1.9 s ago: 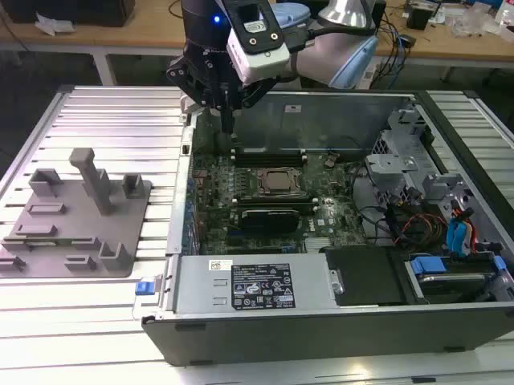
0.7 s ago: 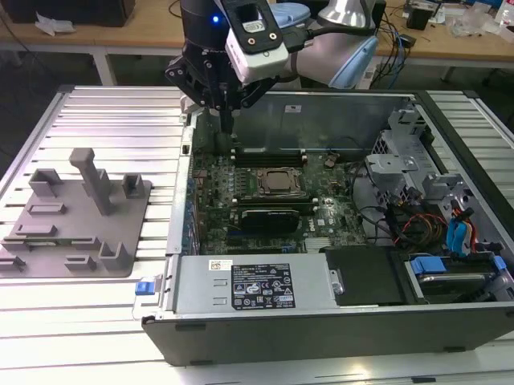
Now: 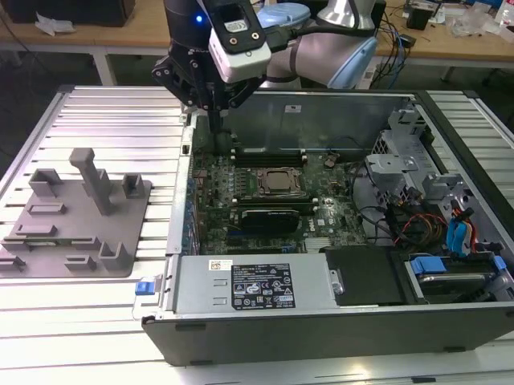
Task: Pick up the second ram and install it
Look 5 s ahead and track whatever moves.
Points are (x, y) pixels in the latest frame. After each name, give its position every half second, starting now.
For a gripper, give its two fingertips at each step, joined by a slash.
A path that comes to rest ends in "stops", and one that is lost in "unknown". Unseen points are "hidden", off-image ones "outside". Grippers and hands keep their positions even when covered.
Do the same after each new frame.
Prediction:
gripper: (217, 142)/(217, 142) (210, 142)/(210, 142) (203, 142)/(203, 142) (196, 142)/(196, 142) (188, 142)/(188, 142) (182, 142)/(182, 142) (176, 142)/(176, 142) (171, 142)/(171, 142) (163, 143)/(163, 143) (150, 143)/(150, 143) (139, 143)/(139, 143)

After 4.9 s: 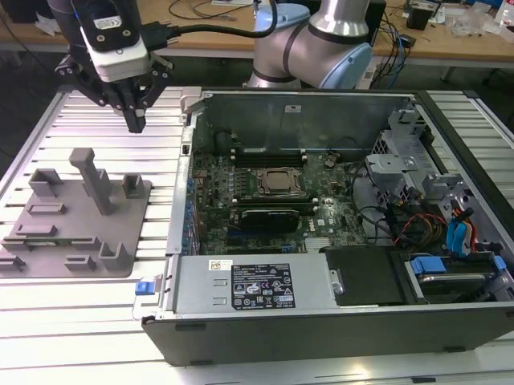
gripper: (142, 143)/(142, 143) (132, 143)/(132, 143) (125, 143)/(125, 143) (114, 143)/(114, 143) (103, 143)/(103, 143) (93, 143)/(93, 143) (79, 144)/(79, 144) (67, 147)/(67, 147) (59, 150)/(59, 150) (51, 154)/(51, 154) (41, 165)/(41, 165)

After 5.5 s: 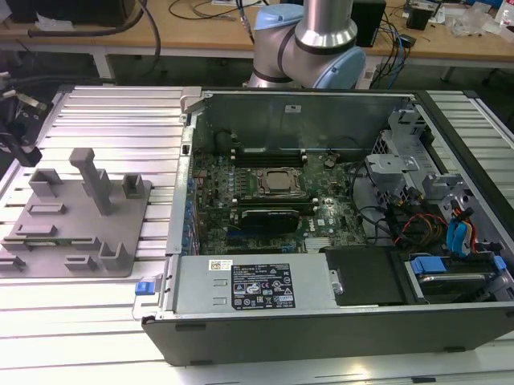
gripper: (37, 175)/(37, 175) (33, 183)/(33, 183) (29, 191)/(29, 191) stops

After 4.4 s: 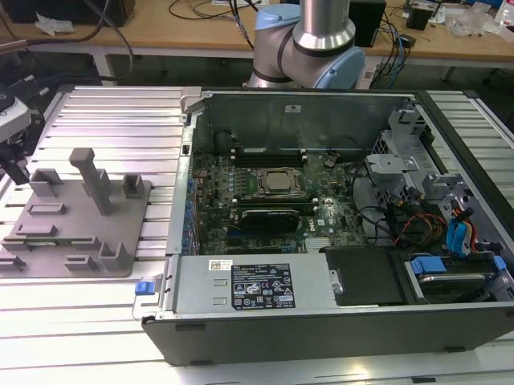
gripper: (26, 192)/(26, 192) (25, 193)/(25, 193) (24, 194)/(24, 194) (24, 196)/(24, 196) (23, 198)/(23, 198) (23, 199)/(23, 199) (23, 201)/(23, 201) (23, 202)/(23, 202) (26, 206)/(26, 206) (28, 214)/(28, 214) (31, 221)/(31, 221)

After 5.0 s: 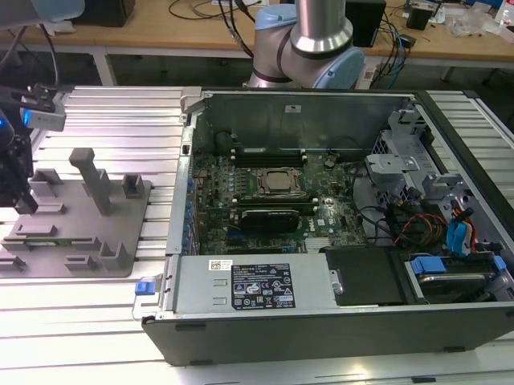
gripper: (31, 221)/(31, 221) (33, 227)/(33, 227) (35, 232)/(35, 232) (35, 234)/(35, 234) (38, 241)/(38, 241) (40, 244)/(40, 244) (41, 242)/(39, 246) (44, 243)/(40, 253) stops

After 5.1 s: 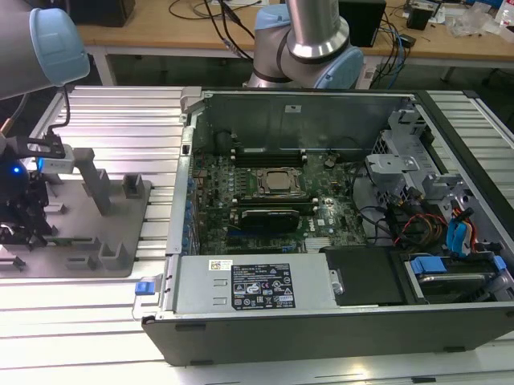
green RAM stick: (48, 243) (48, 242) (48, 241) (48, 241) (46, 238) (39, 228) (33, 220) (27, 214) (23, 208) (18, 203) (11, 195)
gripper: (44, 245)/(40, 255) (43, 247)/(41, 252) (42, 250)/(42, 250) (41, 249)/(41, 249) (40, 248)/(40, 248) (36, 242)/(36, 242) (26, 230)/(26, 230) (21, 224)/(21, 224) (17, 219)/(17, 219) (11, 212)/(11, 212) (7, 205)/(7, 206)

